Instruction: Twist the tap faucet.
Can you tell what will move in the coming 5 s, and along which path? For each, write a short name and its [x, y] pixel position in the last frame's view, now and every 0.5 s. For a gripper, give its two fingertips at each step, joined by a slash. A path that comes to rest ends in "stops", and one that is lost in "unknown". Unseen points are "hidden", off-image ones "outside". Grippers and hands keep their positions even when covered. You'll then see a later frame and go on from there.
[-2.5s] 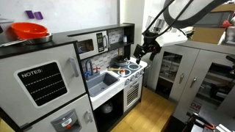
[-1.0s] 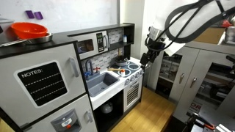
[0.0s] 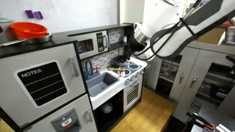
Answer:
gripper: [129, 55]/[121, 62] [116, 55]/[108, 60] [117, 55]/[109, 61] [116, 65]/[108, 71] [107, 61]/[103, 64] [100, 63]/[100, 64] [96, 66]/[96, 66] [94, 68]/[94, 68] [94, 68]/[94, 68] [97, 69]/[97, 69] [96, 69]/[96, 69]

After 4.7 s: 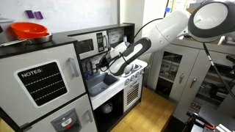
gripper: [97, 69]/[97, 69] [96, 69]/[96, 69] [98, 68]/[98, 68] [110, 66]/[109, 66] [104, 70]/[104, 70] [100, 70]/[99, 70] [99, 70]/[98, 70] [94, 73]/[94, 73] [86, 76]/[85, 76] [97, 76]/[97, 76] [105, 73]/[104, 73]

